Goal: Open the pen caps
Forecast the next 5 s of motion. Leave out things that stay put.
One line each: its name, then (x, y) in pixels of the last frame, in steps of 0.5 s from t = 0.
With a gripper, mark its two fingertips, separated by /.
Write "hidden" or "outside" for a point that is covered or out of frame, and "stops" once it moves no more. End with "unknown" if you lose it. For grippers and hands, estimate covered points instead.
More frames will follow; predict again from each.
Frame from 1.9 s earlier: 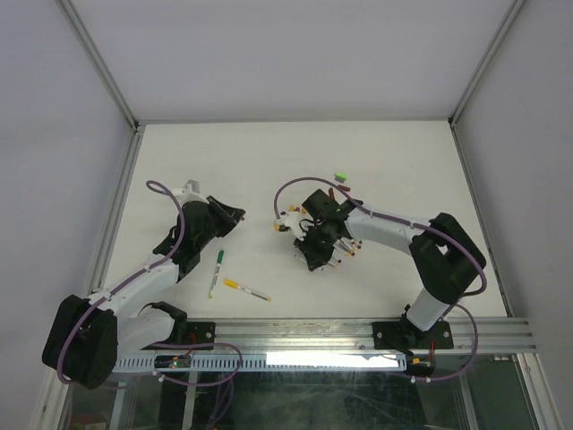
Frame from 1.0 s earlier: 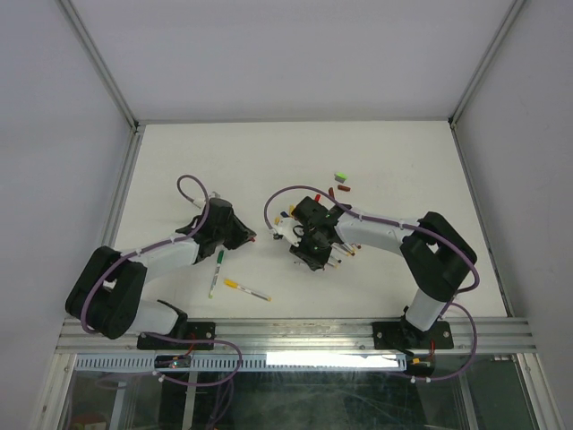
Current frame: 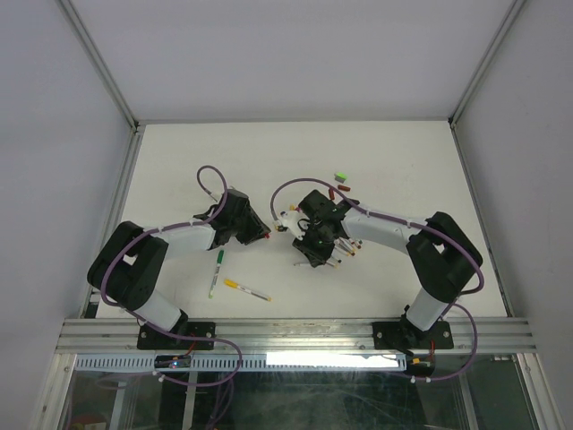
red pen cap: (267, 236) (273, 223) stops
white pen with yellow end: (251, 291) (251, 291) (251, 291) (251, 291) (251, 291) (251, 291) (251, 291) (254, 288) (265, 278) (275, 268) (285, 263)
robot's left gripper: (263, 236)/(269, 231) (262, 236)/(269, 230) (251, 222)/(262, 217) (237, 233)/(257, 224) (239, 254)/(263, 241) (231, 278)/(255, 256) (231, 292)/(252, 274) (242, 290)/(250, 284) (251, 281)/(254, 280) (268, 264)/(270, 262) (279, 257)/(281, 256)
robot's right gripper: (313, 265)/(315, 261) (312, 263)/(314, 259) (311, 260)/(313, 256) (312, 256)/(313, 252) (312, 256)/(313, 252) (312, 255)/(313, 251) (312, 255)/(314, 251) (312, 255)/(314, 251) (307, 258)/(310, 251) (296, 275)/(298, 266) (289, 275)/(294, 268)

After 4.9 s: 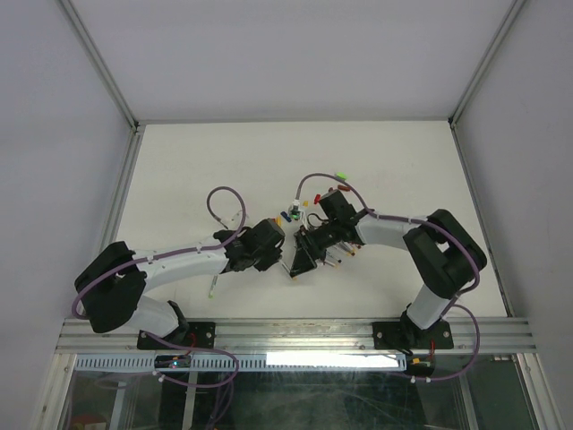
white pen with yellow end: (284, 263) (290, 261) (291, 256) (298, 245) (304, 239) stops
robot's left gripper: (277, 258)/(279, 257) (283, 254)/(285, 253) (275, 254)/(294, 237) (265, 235)/(281, 227) (263, 230)/(278, 229) (265, 232)/(278, 233) (266, 229)/(278, 233) (271, 232)/(280, 237) (276, 228)/(284, 233) (285, 215)/(293, 214) (292, 214)/(297, 215)
robot's right gripper: (290, 274)/(294, 268) (290, 271)/(291, 270) (292, 264)/(292, 264) (302, 251)/(302, 251) (309, 248)/(309, 248) stops

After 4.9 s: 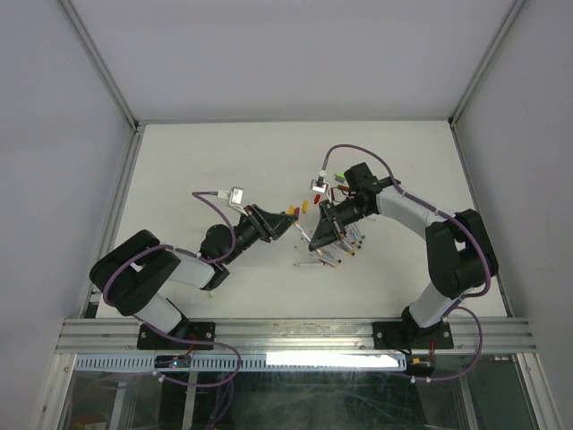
yellow pen cap: (292, 219) (293, 221) (298, 229) (296, 227) (234, 182) (235, 217) (240, 241) (245, 250) (252, 246) (257, 242) (259, 239)
white pen with yellow end: (308, 239) (308, 241) (311, 248) (310, 245) (301, 254) (298, 274) (300, 266) (299, 258) stops
robot's left gripper: (292, 215)/(297, 215) (294, 213)/(296, 213) (301, 220)/(302, 221) (296, 217)/(298, 216) (226, 173)/(227, 172) (230, 210)/(231, 209) (236, 236)/(238, 234) (242, 245)/(244, 244) (248, 245)/(250, 244) (255, 238)/(257, 235) (254, 239)/(261, 232)
robot's right gripper: (309, 248)/(309, 248) (309, 249)/(309, 249) (309, 250)/(310, 246) (304, 251)/(304, 251) (300, 265)/(301, 265) (301, 282)/(301, 282) (304, 273)/(304, 272) (303, 262)/(304, 261) stops

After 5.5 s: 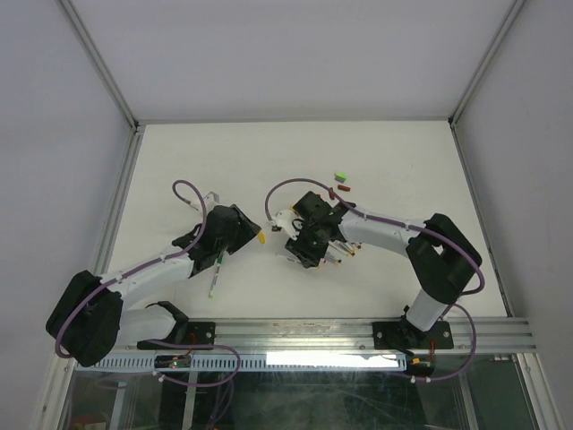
green pen cap: (220, 256) hidden hidden hidden hidden hidden hidden hidden (251, 268) (262, 271) (260, 272)
white pen with green end: (215, 278) (215, 278) (215, 278) (219, 279) (223, 280) (233, 278) (238, 278) (248, 281) (264, 284) (280, 283) (278, 285)
robot's left gripper: (246, 238)/(258, 228) (227, 244)/(252, 239) (213, 256)/(241, 246) (214, 264)/(237, 253) (222, 266)/(229, 262) (229, 266)/(235, 263) (233, 266)/(237, 265) (235, 271)/(237, 270) (258, 275)/(260, 274) (266, 275)/(267, 273) (257, 274)/(260, 270)
robot's right gripper: (305, 265)/(309, 256) (304, 255)/(308, 245) (305, 257)/(309, 247) (306, 256)/(309, 247) (305, 257)/(308, 248) (305, 257)/(308, 248) (306, 256)/(309, 247) (298, 270)/(300, 257) (288, 285)/(291, 273) (281, 286)/(286, 274) (279, 282)/(284, 270)

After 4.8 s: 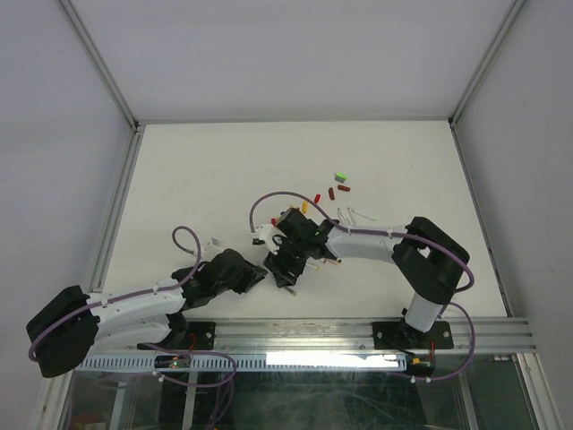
white pen with green end: (279, 284) (276, 287) (273, 292) (272, 293) (274, 288) (275, 282) (277, 276) (283, 272) (282, 268) (281, 265) (283, 263)
robot's left gripper: (262, 275)/(265, 271) (239, 277)/(244, 272) (207, 268)/(219, 256) (198, 264)/(211, 251) (195, 263)/(208, 250) (192, 263)/(205, 250) (204, 265)/(217, 252) (236, 274)/(251, 258) (258, 270)/(270, 256) (269, 256)/(275, 248) (278, 245)/(280, 244)
robot's right gripper: (279, 284)/(284, 271) (279, 282)/(284, 270) (278, 295)/(281, 282) (278, 296)/(282, 281) (275, 303)/(279, 289) (280, 286)/(281, 283) (280, 278)/(280, 278) (286, 271)/(286, 271) (284, 268)/(284, 268) (283, 265)/(283, 265) (285, 263)/(285, 263)

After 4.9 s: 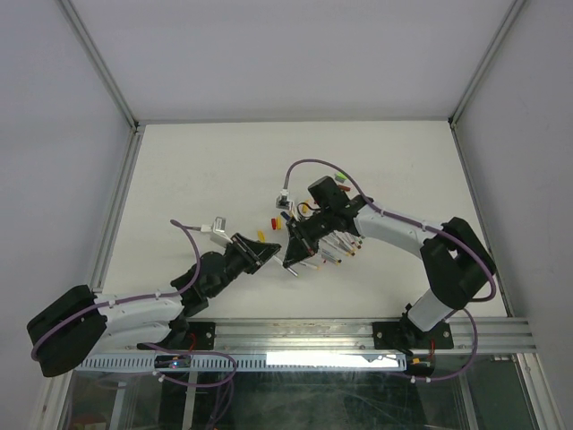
green pen cap: hidden hidden hidden (277, 238) (264, 224) (250, 209) (211, 176) hidden hidden hidden (246, 247)
white pen with green end: (282, 263) (288, 259) (295, 255) (297, 254) (294, 250) (291, 245) (290, 256) (291, 264) (291, 273) stops
robot's left gripper: (278, 246)/(279, 245) (282, 238)/(284, 237) (285, 233)/(289, 230) (271, 226)/(280, 228) (279, 230)/(285, 231) (266, 212)/(267, 212) (225, 181)/(227, 180) (235, 224)/(237, 223) (239, 248)/(240, 247) (241, 255)/(242, 253) (241, 255)/(246, 250)
robot's right gripper: (284, 264)/(284, 264) (288, 261)/(289, 255) (287, 262)/(287, 261) (292, 265)/(292, 265) (294, 263)/(294, 263) (290, 259)/(290, 258) (294, 272)/(294, 272) (298, 275)/(298, 275) (300, 285)/(300, 284) (303, 277)/(303, 275) (303, 277)/(303, 274)

